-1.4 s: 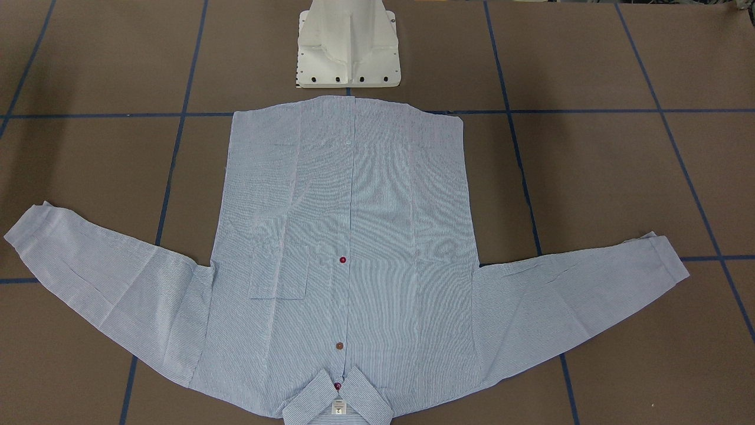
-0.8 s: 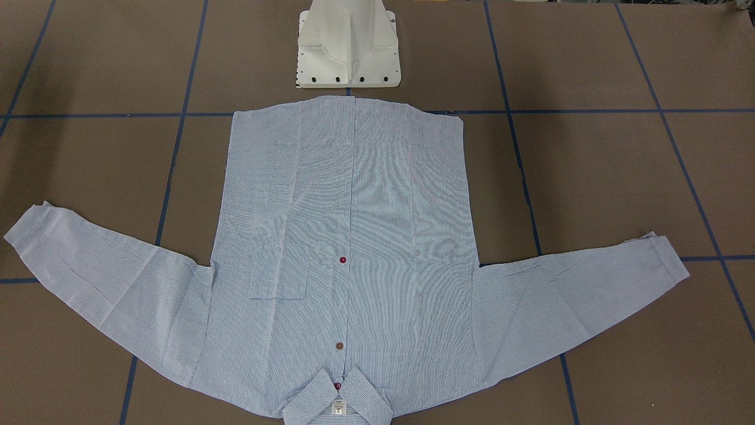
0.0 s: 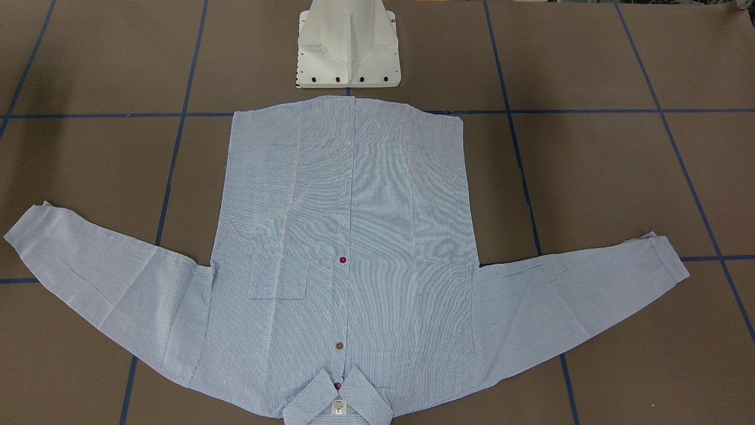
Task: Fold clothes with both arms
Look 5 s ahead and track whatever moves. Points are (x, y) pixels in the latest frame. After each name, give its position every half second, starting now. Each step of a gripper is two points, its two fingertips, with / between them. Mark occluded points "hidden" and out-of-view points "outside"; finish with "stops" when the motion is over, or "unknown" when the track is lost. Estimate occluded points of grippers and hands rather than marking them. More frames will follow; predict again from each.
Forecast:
light blue striped shirt: (343, 267) (343, 267) (343, 267) (343, 267) (343, 267) (343, 267) (344, 266) (344, 266) (350, 266) (358, 267) (366, 268)
robot's right gripper: outside outside (14, 220)/outside (35, 216)/(8, 206) (40, 213)/(12, 202) (52, 216)/(25, 203) (48, 215)/(40, 211) (55, 209)/(54, 209) (119, 236)/(118, 236) (239, 255)/(238, 254) (321, 263)/(320, 263)

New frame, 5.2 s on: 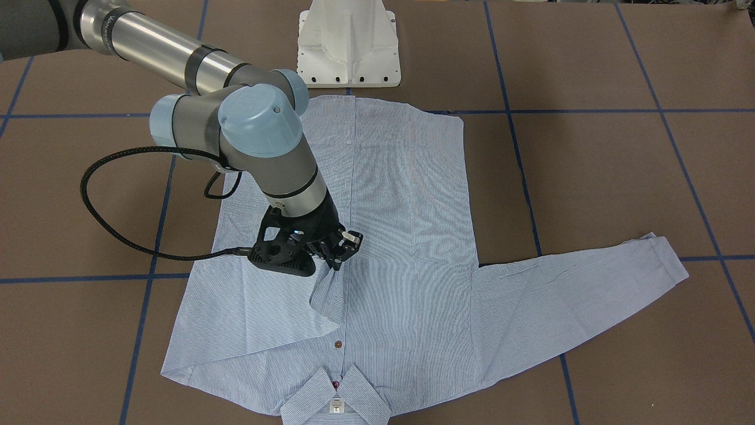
light blue striped shirt: (369, 268) (370, 268) (370, 268) (370, 268) (370, 268) (370, 268) (370, 268) (369, 268) (366, 268) (359, 267) (348, 265)
robot's left gripper: outside outside outside/(728, 158) (716, 229)/(670, 221) (701, 245)/(665, 245) (678, 237)/(649, 241) (667, 238)/(648, 241) (654, 241)/(654, 241) (625, 255)/(624, 255) (507, 261)/(507, 260) (382, 253)/(381, 253)
robot's right gripper: (336, 265)/(335, 265) (359, 267)/(352, 267) (377, 266)/(340, 260) (296, 280)/(255, 264) (232, 292)/(194, 272) (221, 294)/(183, 275) (214, 298)/(176, 278) (205, 302)/(168, 281) (188, 299)/(151, 278) (160, 285)/(125, 265) (119, 282)/(84, 262)

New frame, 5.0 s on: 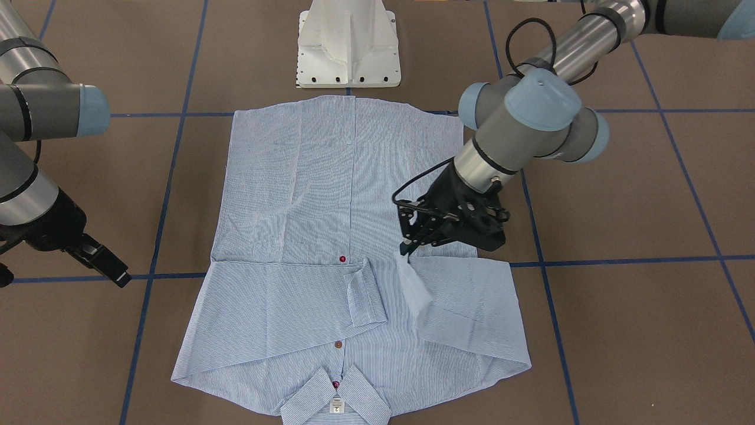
robot's left gripper: (376, 254)/(375, 254) (313, 255)/(312, 255) (285, 249)/(284, 249) (263, 244)/(263, 244) (270, 246)/(249, 240) (300, 211)/(253, 197) (374, 174)/(329, 156) (394, 177)/(350, 162) (396, 178)/(352, 163) stops
robot's right gripper: (116, 283)/(82, 262) (97, 283)/(63, 261) (90, 275)/(57, 253) (86, 269)/(53, 248) (87, 266)/(54, 245) (112, 219)/(80, 201) (202, 157)/(180, 140) (232, 127)/(216, 108) (246, 127)/(231, 109) stops

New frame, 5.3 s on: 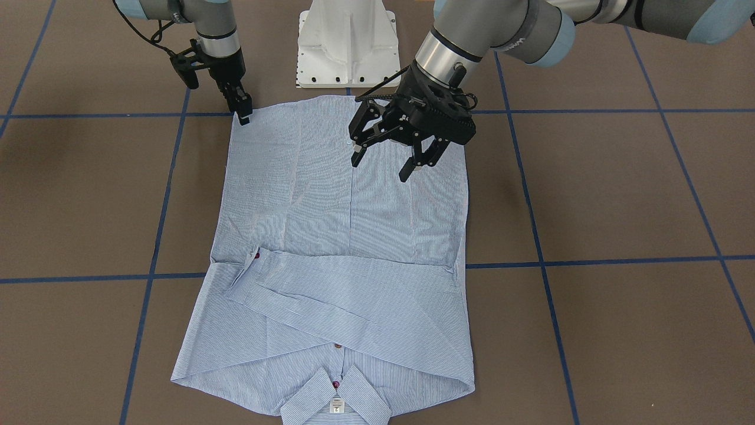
light blue striped shirt: (336, 261) (335, 260) (334, 260) (334, 260) (334, 260) (333, 259) (333, 259) (332, 258) (332, 258) (332, 256) (332, 238)
robot's left gripper: (400, 179)/(356, 165) (408, 178)/(364, 164) (458, 142)/(422, 134) (470, 112)/(441, 112) (467, 111)/(443, 113) (462, 119)/(442, 122) (460, 119)/(442, 122) (458, 118)/(441, 121) (449, 119)/(447, 119) (445, 106)/(445, 106) (435, 73)/(434, 73)
robot's right gripper: (245, 124)/(235, 111) (241, 117)/(241, 116) (233, 113)/(232, 112) (231, 112)/(231, 111) (231, 111)/(231, 111) (230, 110)/(229, 110) (229, 110)/(229, 110) (229, 109)/(229, 109) (227, 110)/(227, 109) (228, 106)/(228, 106) (218, 89)/(218, 89)

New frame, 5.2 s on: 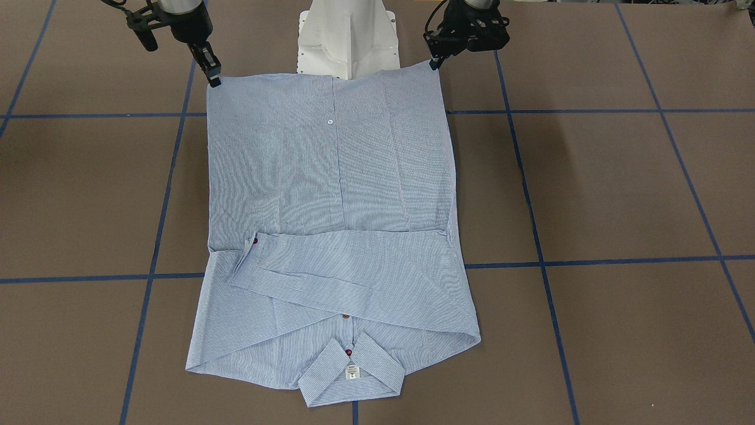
light blue striped shirt: (333, 231) (333, 227) (334, 248) (335, 271) (336, 293) stops
robot's left gripper: (430, 64)/(430, 64) (433, 81)/(432, 81) (470, 125)/(469, 125) (489, 164)/(488, 164) (487, 247)/(486, 247) (479, 304)/(478, 304) (485, 325)/(485, 325) (489, 326)/(487, 328) (500, 317)/(483, 327) (510, 298)/(493, 307) (515, 290)/(498, 298)
robot's right gripper: (214, 85)/(213, 85) (207, 111)/(207, 110) (174, 159)/(174, 159) (144, 220)/(144, 220) (162, 282)/(162, 281) (174, 322)/(174, 321) (178, 348)/(178, 347) (181, 352)/(182, 348) (185, 358)/(190, 318) (203, 268)/(202, 235) (218, 238)/(213, 209)

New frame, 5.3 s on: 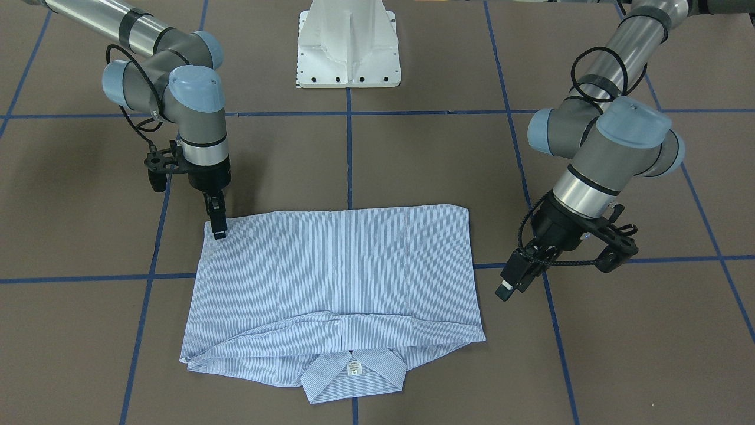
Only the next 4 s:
robot's right gripper: (221, 237)/(215, 211) (221, 238)/(215, 213) (219, 232)/(215, 216) (215, 224)/(215, 224) (212, 226)/(212, 226) (210, 228)/(209, 224) (210, 236)/(207, 217) (210, 236)/(207, 220) (209, 228)/(209, 228)

